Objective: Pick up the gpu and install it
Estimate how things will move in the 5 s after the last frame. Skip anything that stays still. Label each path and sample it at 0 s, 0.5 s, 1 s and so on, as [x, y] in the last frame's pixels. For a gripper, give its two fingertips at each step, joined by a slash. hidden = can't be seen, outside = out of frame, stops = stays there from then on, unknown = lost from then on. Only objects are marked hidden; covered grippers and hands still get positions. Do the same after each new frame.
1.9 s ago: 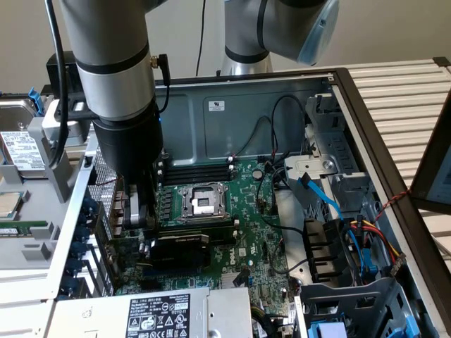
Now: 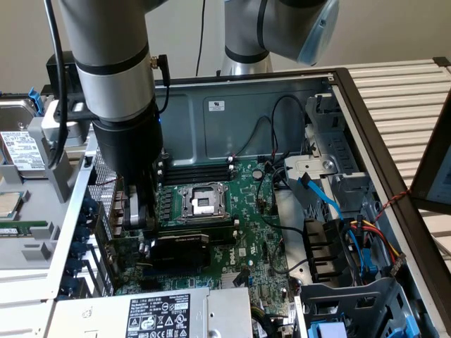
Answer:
gripper: [158, 249]/[158, 250] [157, 245]/[157, 245] [159, 238]/[159, 238] [168, 233]/[168, 233] [174, 232]/[174, 233] [175, 232]/[175, 233] [180, 232]/[180, 233] [186, 233]/[186, 233] [184, 235]/[184, 235] [186, 240]/[186, 241] [187, 245]/[187, 245]

